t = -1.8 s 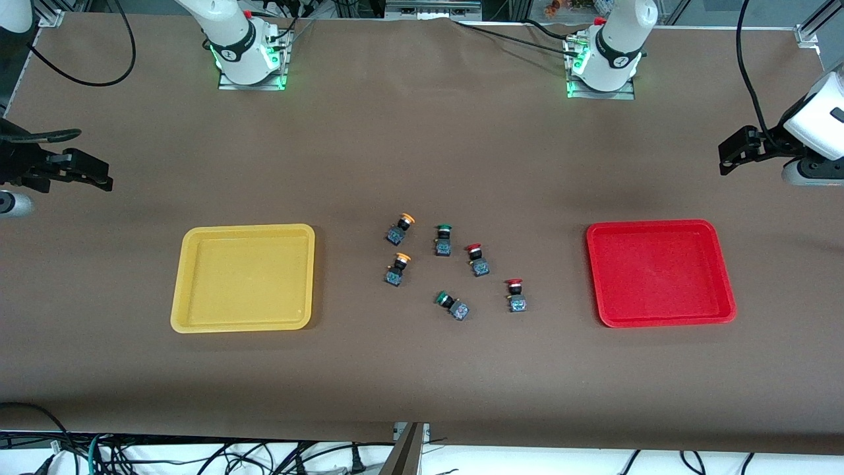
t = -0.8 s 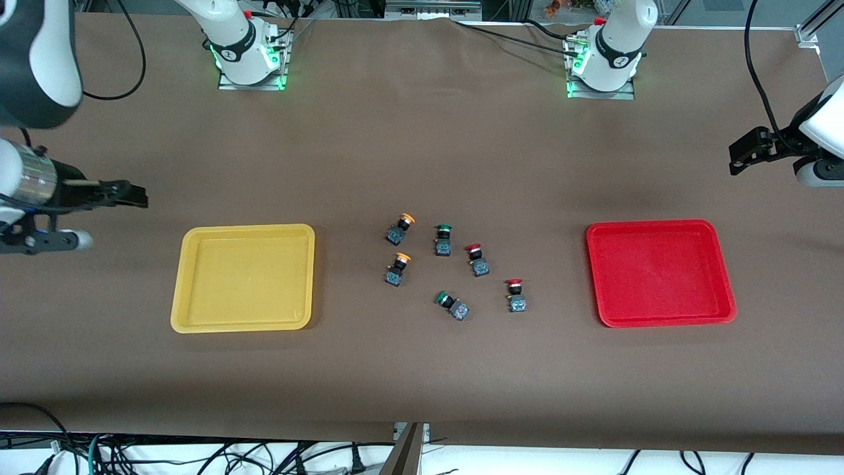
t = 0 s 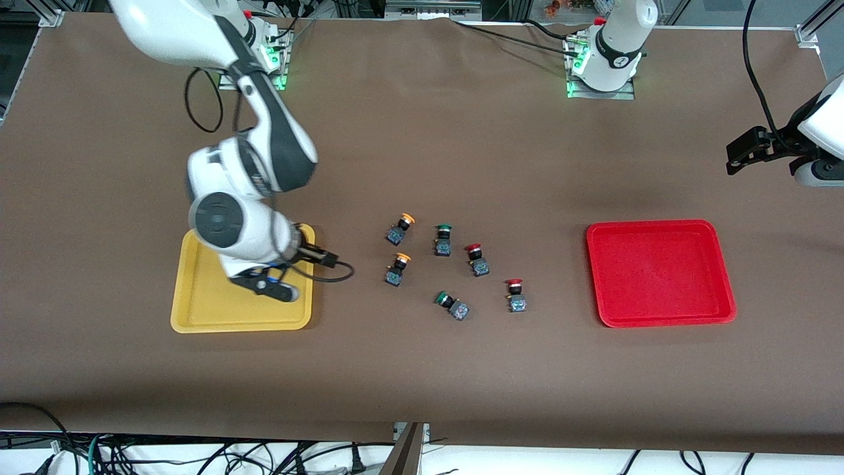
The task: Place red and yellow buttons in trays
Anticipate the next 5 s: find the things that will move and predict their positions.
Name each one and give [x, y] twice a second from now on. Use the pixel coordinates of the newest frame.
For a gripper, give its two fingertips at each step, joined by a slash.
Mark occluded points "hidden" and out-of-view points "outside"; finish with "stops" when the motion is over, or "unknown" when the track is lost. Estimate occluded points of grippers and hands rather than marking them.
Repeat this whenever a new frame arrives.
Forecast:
yellow push button: [400, 228] [400, 228] [400, 228] [400, 228] [369, 236] [301, 252] [245, 264] hidden hidden hidden [218, 268]
robot's left gripper: [731, 169]/[790, 169] [730, 169]/[789, 169] [729, 169]/[787, 169] [728, 169]/[787, 169] [726, 168]/[785, 169] [726, 168]/[784, 169] [725, 168]/[784, 169] [725, 168]/[784, 169] [724, 168]/[783, 169] [606, 230]/[652, 235] [530, 304]/[567, 304]
robot's right gripper: [288, 247]/[325, 260] [359, 236]/[390, 253] [375, 233]/[405, 248] [383, 234]/[404, 244] [379, 241]/[392, 247] [280, 264]/[296, 268] [207, 272]/[223, 274] [202, 277]/[222, 279] [238, 274]/[274, 280] [308, 264]/[341, 278] [363, 265]/[392, 280]

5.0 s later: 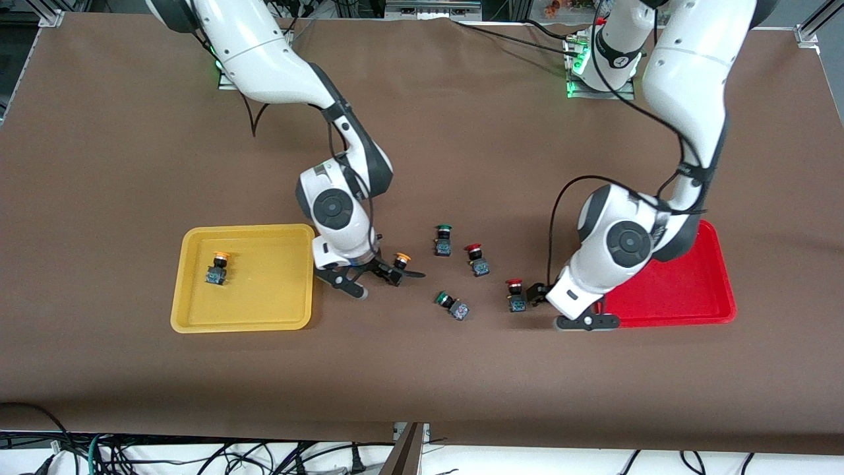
yellow push button: [397, 269] [397, 269] [385, 270] [360, 270] [334, 271] [303, 273] [266, 276] stops
red push button: [516, 296] hidden hidden hidden [641, 276] stops
robot's left gripper: [536, 301]/[573, 301] [496, 305]/[530, 304] [500, 303]/[530, 301] [557, 280]/[573, 281] [641, 278]/[656, 283] [601, 276]/[637, 288] [499, 267]/[536, 267] [466, 266]/[500, 263] [475, 263]/[491, 260] [559, 260]/[576, 258] [652, 270]/[669, 276]
robot's right gripper: [359, 265]/[388, 281] [375, 261]/[404, 276] [376, 264]/[406, 279] [378, 267]/[402, 278] [365, 275]/[379, 280] [268, 284]/[284, 284] [239, 279]/[270, 280] [177, 252]/[220, 252] [106, 181]/[155, 182] [48, 128]/[101, 131] [64, 126]/[119, 128]

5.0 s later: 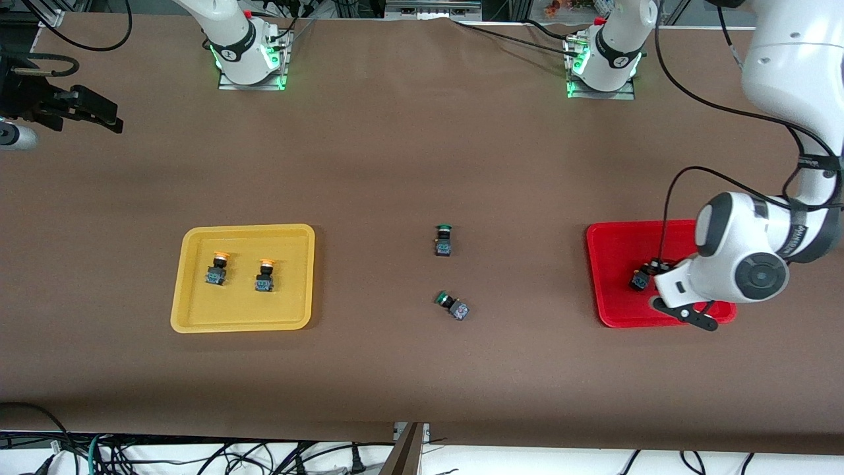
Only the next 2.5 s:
robot's left gripper: [655, 271]/[672, 278] [663, 276]/[690, 292] [672, 220]/[723, 233] [679, 180]/[734, 190] [686, 182]/[742, 192] [696, 181]/[753, 190]

